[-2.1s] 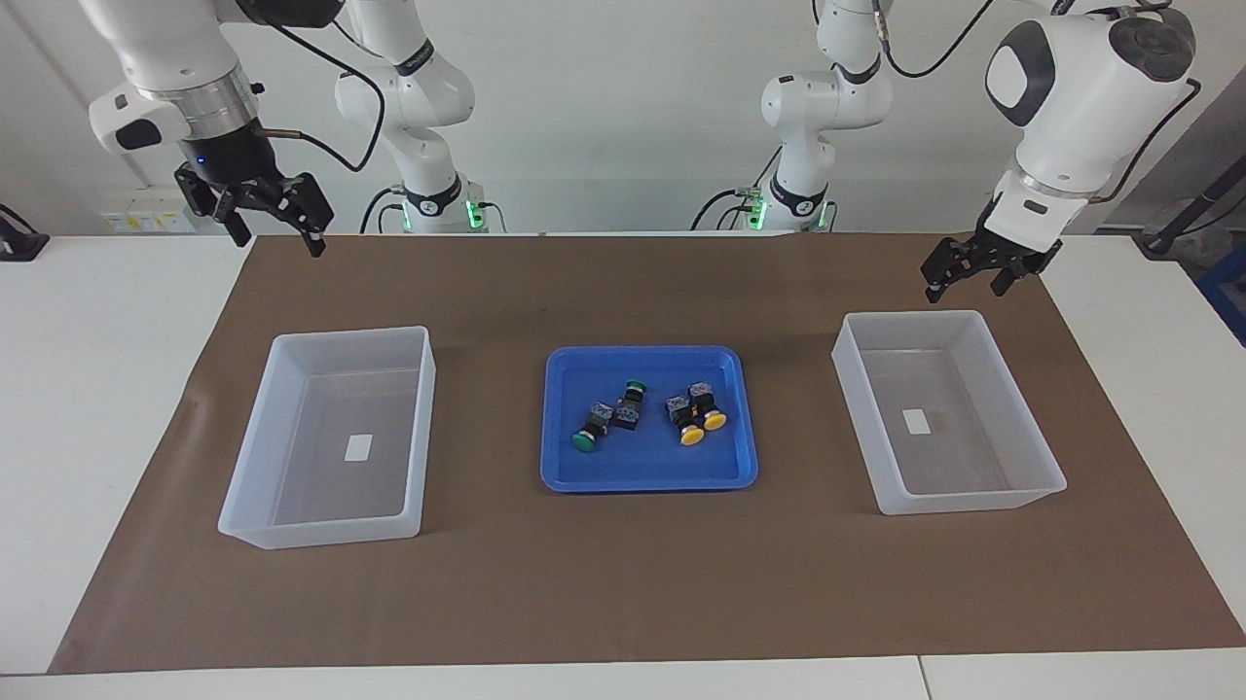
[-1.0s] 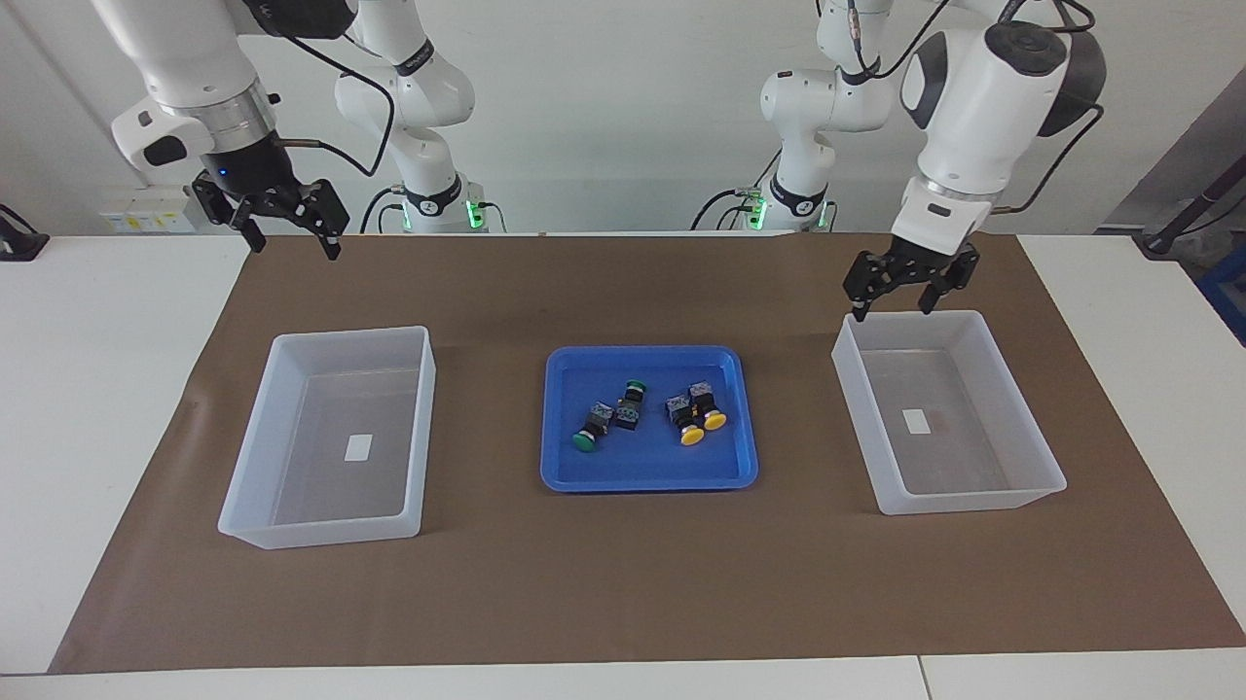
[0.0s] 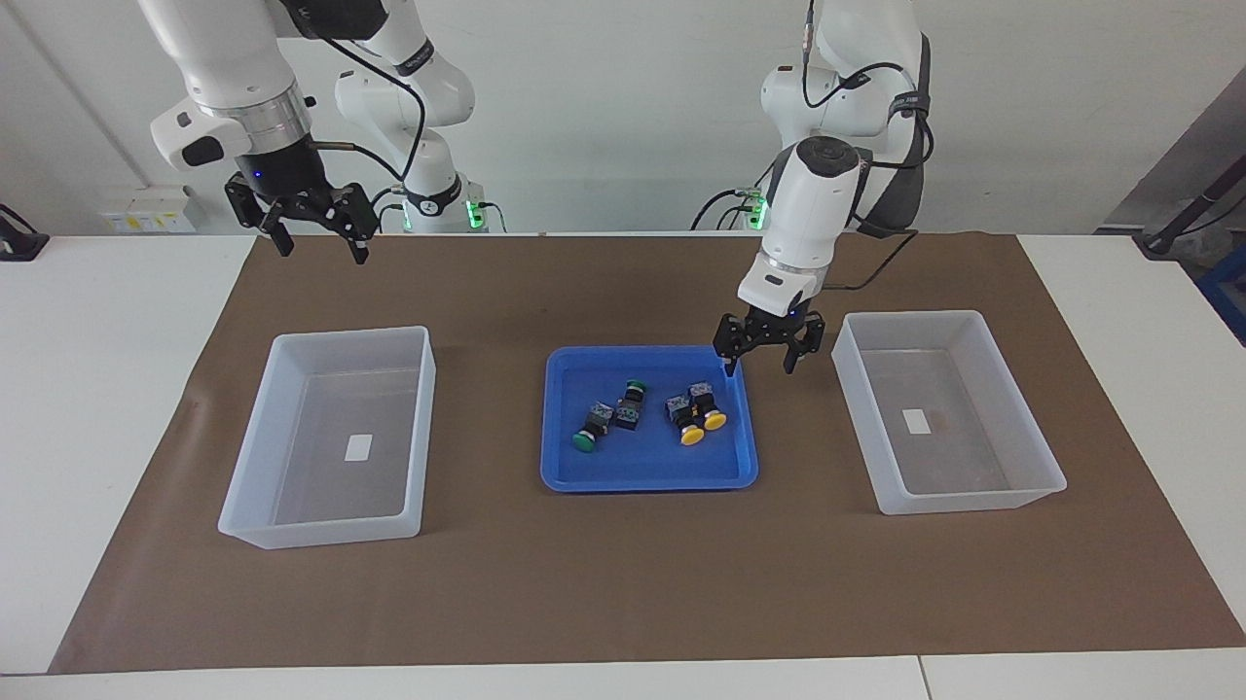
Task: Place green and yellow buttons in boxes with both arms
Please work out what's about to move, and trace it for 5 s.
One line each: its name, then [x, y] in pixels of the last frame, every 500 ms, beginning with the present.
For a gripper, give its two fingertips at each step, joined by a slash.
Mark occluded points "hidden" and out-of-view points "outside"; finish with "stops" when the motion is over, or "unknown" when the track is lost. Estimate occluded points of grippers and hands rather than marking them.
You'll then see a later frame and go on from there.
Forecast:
yellow push button: [709, 406] [709, 406] [709, 406] [709, 406] [707, 406] [705, 405] [707, 404] [707, 404] [710, 407] [728, 421] [761, 427]
robot's left gripper: [731, 375]/[785, 372] [704, 383]/[754, 379] [697, 391]/[747, 387] [695, 399]/[743, 394] [694, 400]/[730, 396] [689, 402]/[717, 399] [694, 410]/[714, 408] [696, 411]/[714, 409] [693, 412]/[719, 409] [712, 426]/[731, 423] [745, 432]/[765, 427]

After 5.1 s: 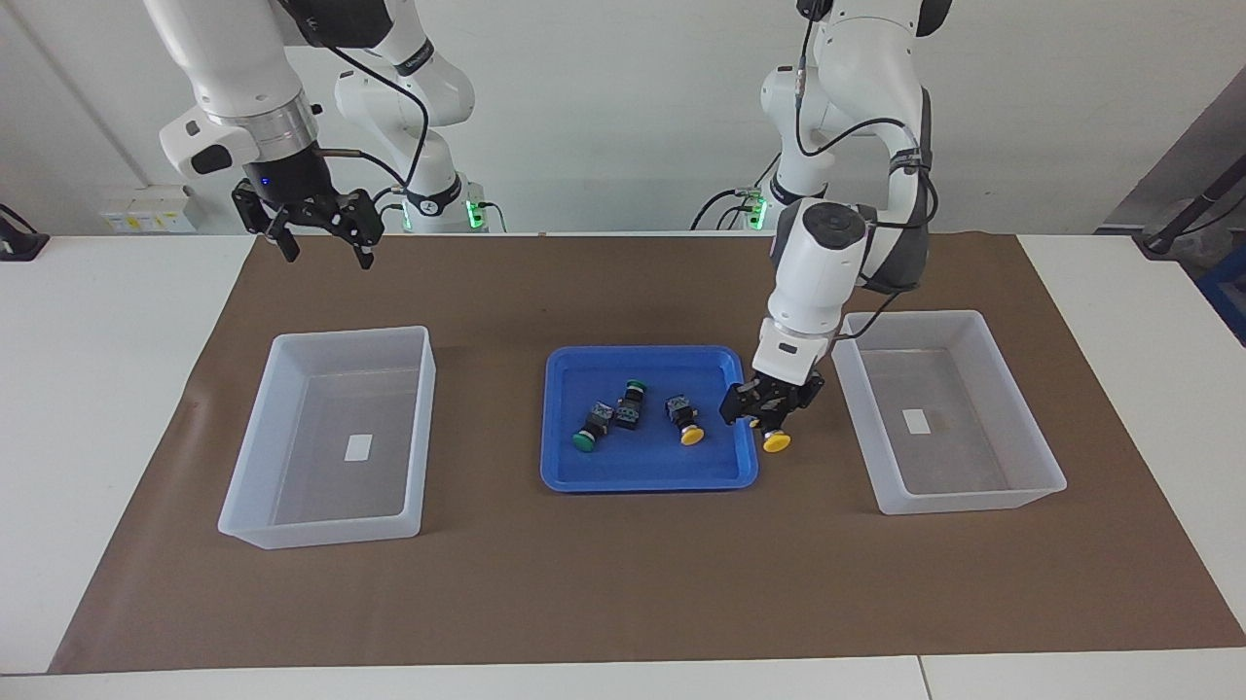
yellow push button: [771, 428] [871, 412] [952, 410] [941, 425] [932, 436] stops
yellow push button: [685, 420] [685, 420] [685, 420] [685, 420] [685, 420] [685, 420] [685, 420] [685, 420] [685, 420] [685, 420] [719, 427]
green push button: [631, 404] [631, 404] [631, 404] [631, 404] [629, 406] [610, 385] [576, 362] [426, 390] [350, 434] stops
robot's left gripper: [764, 430]/[784, 425] [865, 413]/[886, 409] [936, 409]/[958, 407] [928, 415]/[962, 412] [929, 411]/[985, 407] [890, 414]/[946, 407] [787, 417]/[839, 408] [711, 427]/[760, 419] [669, 434]/[716, 428] [673, 431]/[696, 428] [685, 436]/[702, 433]
robot's right gripper: [304, 258]/[373, 266] [465, 333]/[526, 344] [576, 389]/[628, 405] [608, 402]/[658, 420] [604, 394]/[649, 412] [619, 400]/[640, 409] [572, 351]/[596, 360] [415, 382]/[443, 388] [341, 429]/[369, 432] [339, 435]/[365, 438] [321, 436]/[368, 439]

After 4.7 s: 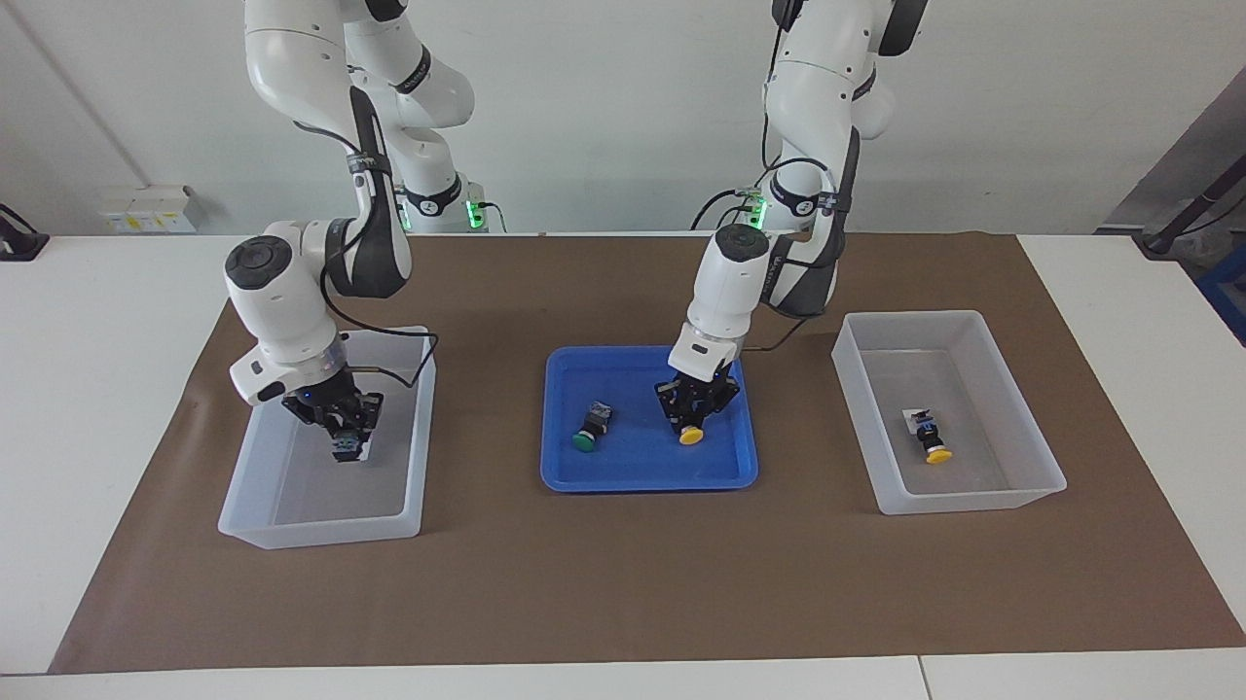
yellow push button: [685, 420] [740, 431] [813, 430] [919, 418] [958, 401] [952, 409] stops
green push button: [592, 428] [592, 428] [592, 428] [592, 428] [592, 428] [594, 428] [593, 423] [475, 382] [336, 395] [321, 436] [321, 457]
robot's left gripper: [677, 432]/[694, 429] [707, 445]/[724, 442] [805, 440]/[824, 434] [908, 426]/[927, 422] [951, 406]/[970, 404] [945, 402]/[998, 397] [954, 362]/[1014, 358] [920, 298]/[984, 296] [916, 294]/[979, 291] [917, 296]/[980, 293] [927, 301]/[990, 295]
robot's right gripper: [337, 436]/[363, 438] [323, 431]/[381, 434] [408, 385]/[467, 395] [527, 378]/[580, 394] [582, 407]/[630, 424] [584, 418]/[621, 432] [591, 418]/[612, 426] [472, 363]/[498, 369] [313, 380]/[342, 382] [315, 427]/[341, 428] [307, 435]/[359, 435]

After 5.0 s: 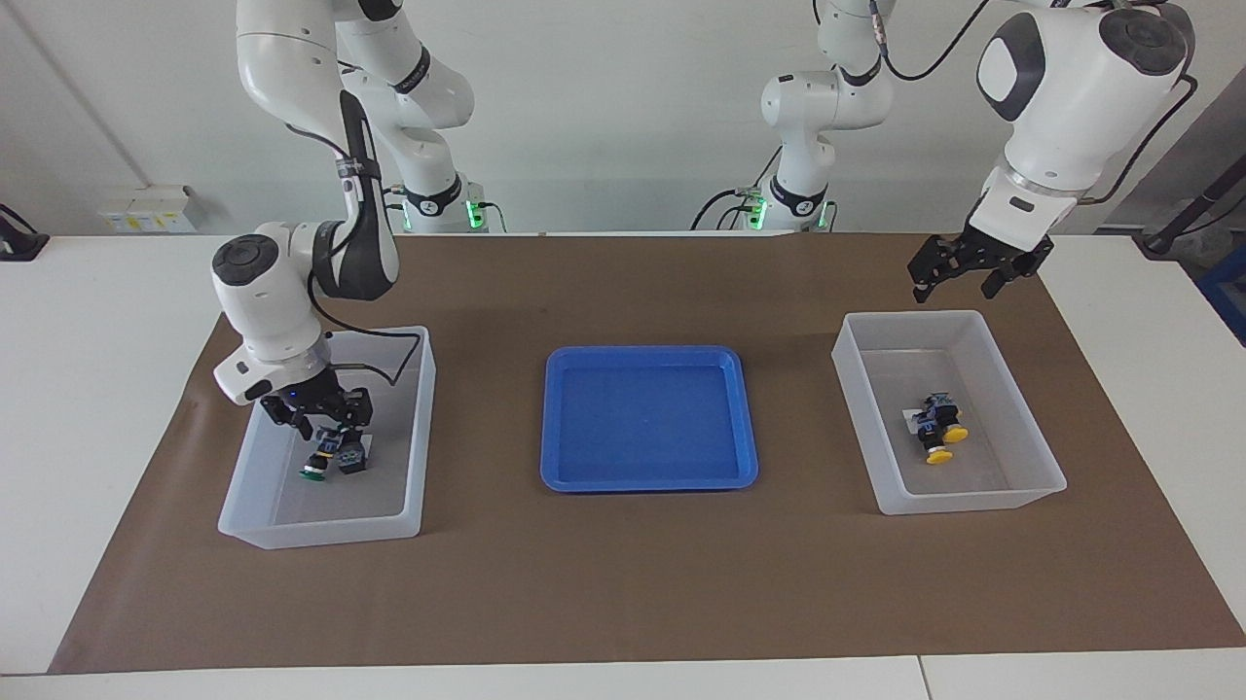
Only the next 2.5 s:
robot's right gripper: [307, 435]/[359, 436] [311, 393]/[374, 397] [275, 302]/[343, 311] [231, 238]/[300, 249] [232, 237]/[301, 248] [246, 235]/[314, 245]

